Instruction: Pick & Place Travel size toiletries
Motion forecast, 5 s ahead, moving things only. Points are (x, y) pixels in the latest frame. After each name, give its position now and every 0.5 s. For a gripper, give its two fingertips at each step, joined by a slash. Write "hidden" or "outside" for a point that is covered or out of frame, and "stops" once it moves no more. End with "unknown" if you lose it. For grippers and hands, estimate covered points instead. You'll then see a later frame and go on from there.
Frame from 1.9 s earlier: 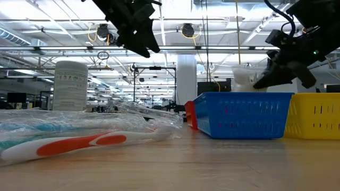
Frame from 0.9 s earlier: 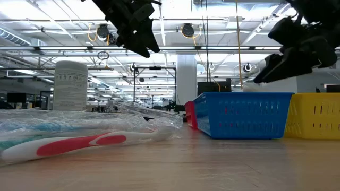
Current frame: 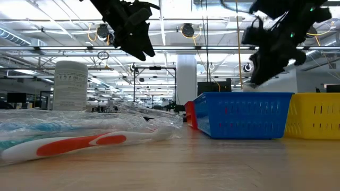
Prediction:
robot's left gripper: (147, 61)/(155, 57) (147, 61)/(155, 57) (147, 61)/(154, 57) (146, 61)/(154, 57) (147, 61)/(154, 57) (147, 61)/(154, 57) (154, 36)/(160, 30) (124, 24)/(128, 15) (109, 38)/(112, 24) (84, 74)/(87, 58) outside/(6, 115)
robot's right gripper: (250, 98)/(250, 98) (259, 131)/(259, 131) (253, 113)/(253, 113) (248, 82)/(248, 82) (244, 52)/(244, 52) (255, 42)/(255, 42) (270, 34)/(270, 34) (277, 28)/(277, 28) (276, 28)/(276, 28) (276, 31)/(276, 31) (276, 34)/(276, 34)

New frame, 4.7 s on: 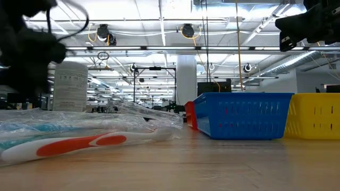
wrapped black round pad: hidden hidden hidden hidden hidden hidden (93, 81) (139, 54) (165, 59) (190, 63) (200, 67)
robot's left gripper: (37, 105)/(47, 95) outside outside/(9, 130) (7, 128)/(11, 129) (19, 127)/(19, 127) (44, 111)/(44, 111) (94, 64)/(94, 64) (139, 32)/(139, 32) (174, 31)/(174, 31) (185, 48)/(185, 48) (193, 55)/(193, 55)

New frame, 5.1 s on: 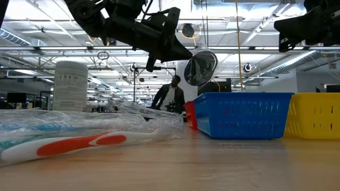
wrapped black round pad: (201, 68) (206, 77) hidden hidden hidden hidden hidden hidden hidden hidden hidden
robot's left gripper: (193, 56)/(193, 56) (198, 64)/(198, 64) (200, 69)/(200, 69) (197, 71)/(204, 64) (150, 56)/(154, 47) (81, 74)/(91, 65) (37, 102)/(51, 100) (41, 106)/(54, 105) (28, 122)/(40, 125) (30, 124)/(37, 125) (34, 123)/(35, 123)

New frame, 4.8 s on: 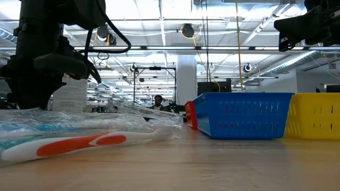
wrapped black round pad: hidden hidden (69, 92) (125, 70) (154, 44) (183, 18) (202, 30) (211, 55) (212, 80) (211, 91) hidden
robot's left gripper: (34, 125)/(34, 125) (47, 108)/(47, 108) (77, 86)/(77, 86) (131, 64)/(131, 64) (172, 20)/(172, 20) (186, 2)/(186, 2) (201, 25)/(201, 25) (209, 44)/(209, 44) (212, 82)/(212, 82) (209, 84)/(211, 83) (198, 83)/(205, 78)

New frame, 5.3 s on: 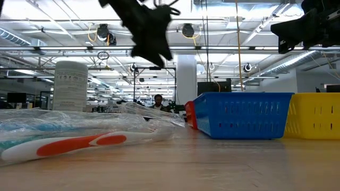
wrapped beige round pad: hidden hidden hidden hidden hidden hidden (93, 77) (117, 63) (163, 37) (203, 52) (207, 81)
robot's left gripper: (166, 68)/(172, 62) (47, 70)/(57, 69) outside outside outside outside (60, 87)/(60, 87) (133, 43)/(133, 43) (164, 26)/(164, 26) (203, 44)/(203, 44) (207, 87)/(207, 87)

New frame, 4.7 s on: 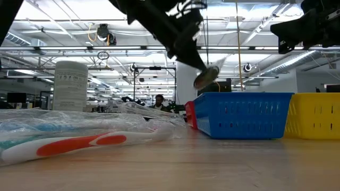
wrapped beige round pad: (207, 77) (206, 85) (205, 94) (205, 102) (205, 102) (205, 102) hidden hidden hidden hidden hidden
robot's left gripper: (205, 69)/(205, 69) (209, 93)/(209, 93) (209, 93)/(210, 93) (207, 74)/(213, 75) (206, 63)/(206, 62) (212, 84)/(212, 84) (215, 112)/(215, 112) (215, 119)/(215, 119) (214, 83)/(214, 83) (198, 23)/(198, 23) (130, 61)/(130, 60)

